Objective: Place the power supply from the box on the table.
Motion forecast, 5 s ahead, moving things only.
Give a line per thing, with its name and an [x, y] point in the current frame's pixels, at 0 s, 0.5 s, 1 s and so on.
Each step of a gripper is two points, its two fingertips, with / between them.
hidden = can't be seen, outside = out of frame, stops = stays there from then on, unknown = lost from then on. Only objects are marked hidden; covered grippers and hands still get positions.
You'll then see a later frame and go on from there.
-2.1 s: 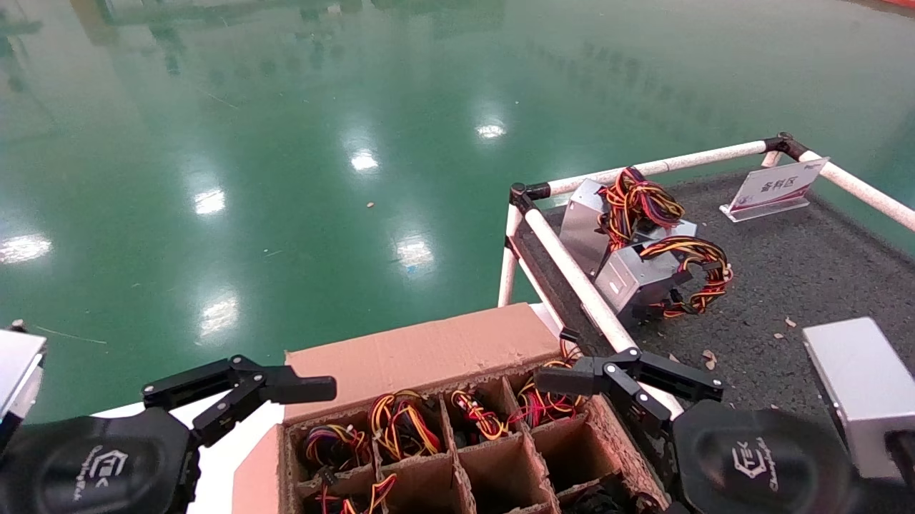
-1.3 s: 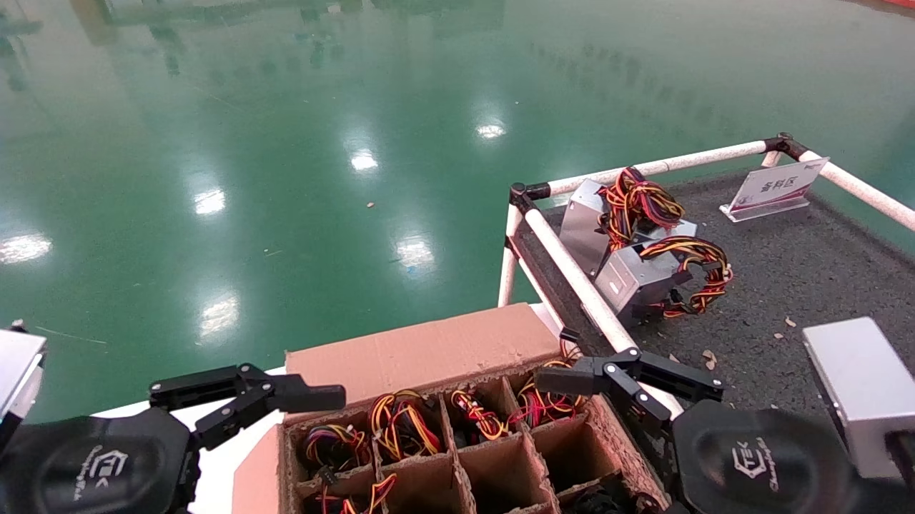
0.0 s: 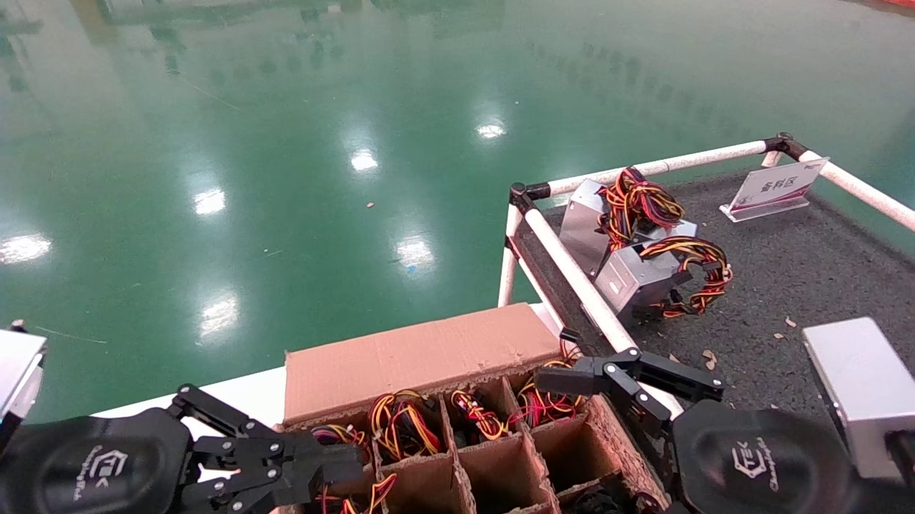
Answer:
gray power supply with colored cables: [482, 425] [482, 425] [482, 425] [482, 425] [482, 425] [482, 425] [482, 425] [482, 425] [485, 410] [493, 372] [555, 246]
robot's left gripper: [285, 471]/[286, 460] [285, 471]/[286, 460] [282, 489]/[285, 444] outside/[276, 418] outside/[267, 406] stops
robot's right gripper: outside/[536, 417] outside/[546, 417] outside/[610, 424] outside/[545, 447] [474, 508]/[497, 436] [455, 469]/[482, 410] [453, 458]/[479, 405] [455, 449]/[474, 411] [459, 419]/[467, 405] [483, 332]/[486, 327] [595, 153]/[599, 149]

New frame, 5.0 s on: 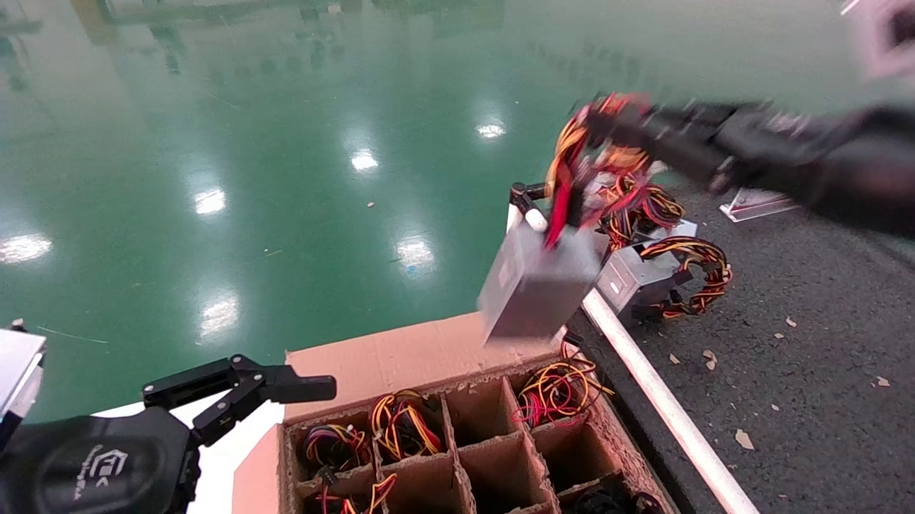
gray power supply with colored cables: [555, 246] [703, 216] [759, 275] [711, 317] [696, 318] [695, 318] [694, 317] [696, 314] [698, 319] [707, 328] [716, 333]
robot's right gripper: [595, 153]/[599, 149] [783, 75]/[788, 72] [811, 178]/[815, 174] [733, 238]/[736, 235] [692, 250]/[695, 247] [675, 256]/[679, 253] [674, 259]/[684, 250] [672, 266]/[697, 245] [666, 265]/[698, 236] [627, 243]/[658, 212] [630, 244]/[662, 213]

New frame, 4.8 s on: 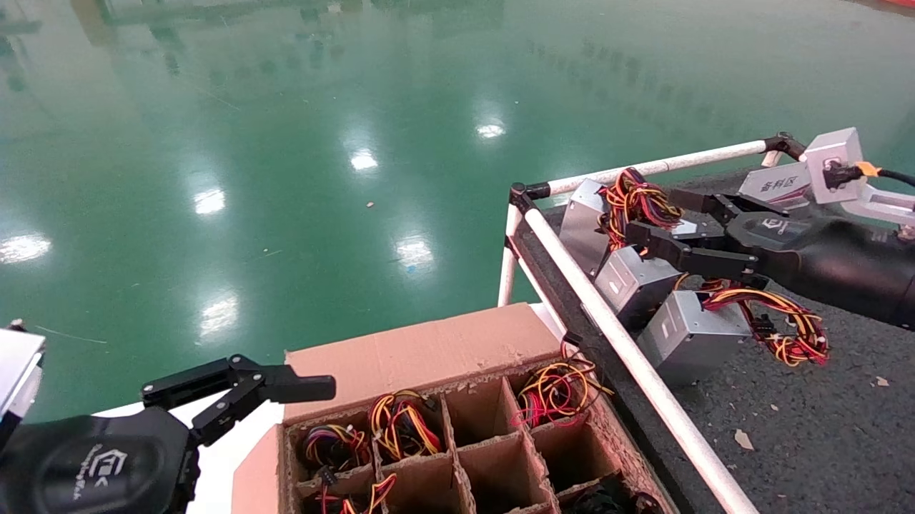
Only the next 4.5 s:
robot's right gripper: [628, 243]/[659, 212] [630, 246]/[662, 214] [619, 265]/[649, 225] [597, 309]/[621, 254] [567, 389]/[584, 309] outside/[542, 402] outside/[533, 430] outside/[536, 421] stops

